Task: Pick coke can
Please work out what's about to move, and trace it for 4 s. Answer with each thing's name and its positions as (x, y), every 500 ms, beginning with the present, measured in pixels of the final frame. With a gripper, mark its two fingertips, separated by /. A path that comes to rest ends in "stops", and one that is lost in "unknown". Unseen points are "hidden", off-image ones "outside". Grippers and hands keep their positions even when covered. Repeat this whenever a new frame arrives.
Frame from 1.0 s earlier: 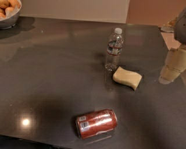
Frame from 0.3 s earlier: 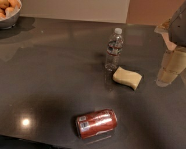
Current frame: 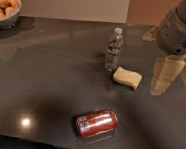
red coke can: (96, 124) (96, 124) (96, 124) (96, 124) (96, 124) (96, 124) (95, 120) (101, 109) (110, 91)
robot gripper: (144, 38)/(154, 94) (124, 55)/(140, 113) (113, 70)/(129, 129) (105, 83)/(120, 142) (101, 90)/(116, 148) (98, 106)/(108, 138) (99, 108)/(106, 132) (105, 96)/(113, 120) (114, 78)/(124, 104)

